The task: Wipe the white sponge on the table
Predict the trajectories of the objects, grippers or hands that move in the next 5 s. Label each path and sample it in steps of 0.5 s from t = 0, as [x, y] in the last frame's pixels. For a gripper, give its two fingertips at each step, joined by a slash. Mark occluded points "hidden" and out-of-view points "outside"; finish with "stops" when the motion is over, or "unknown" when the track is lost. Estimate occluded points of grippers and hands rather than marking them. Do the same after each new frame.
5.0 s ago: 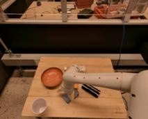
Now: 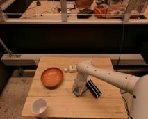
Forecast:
blue-grey sponge cloth: [80, 91] [75, 92] [82, 93] [83, 99] [76, 104] [69, 108] [62, 106] [61, 98] [69, 92] [79, 92] [86, 98]
robot's right gripper: [77, 92]/[74, 90] [71, 92]/[70, 92] [79, 93]/[78, 92] [80, 99]/[80, 98] [78, 105]/[77, 104] [66, 112]/[65, 112] [59, 108]/[58, 108] [56, 101]/[55, 101] [66, 91]/[65, 91] [76, 91]/[75, 91] [83, 98]/[82, 98]

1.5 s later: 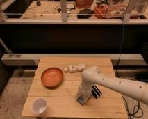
blue-grey sponge cloth: [83, 99] [76, 104] [69, 108] [62, 106] [61, 98] [69, 92] [79, 92] [86, 98] [80, 106] [72, 110] [65, 106]
robot's right gripper: [80, 99]/[80, 98] [78, 105]/[77, 104] [66, 112]/[65, 112] [59, 108]/[58, 108] [56, 101]/[55, 101] [66, 91]/[65, 91] [76, 91]/[75, 91] [83, 98]/[82, 98] [79, 107]/[78, 106] [70, 113]/[69, 113] [60, 108]/[59, 109]

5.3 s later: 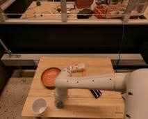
blue-grey sponge cloth: [61, 102] [69, 96] [77, 91] [82, 98] [81, 106] [75, 111] [66, 113] [60, 110] [57, 102] [65, 95] [73, 95]
robot's right gripper: [59, 103]/[58, 103] [65, 92]/[64, 92] [75, 91]/[74, 91] [80, 98]/[79, 98] [81, 107]/[80, 107] [72, 113]/[71, 114] [63, 116]/[62, 116] [55, 113]/[54, 113] [55, 103]/[54, 103] [63, 95]/[62, 95] [73, 94]/[72, 94]

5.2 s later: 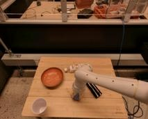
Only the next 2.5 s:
blue-grey sponge cloth: [77, 96] [81, 106] [74, 114] [66, 114] [60, 107] [61, 102]
robot's right gripper: [75, 96]/[74, 95] [80, 106]/[79, 106] [73, 115]/[72, 115] [65, 115]/[64, 115] [57, 109]/[56, 109] [61, 101]/[60, 101]

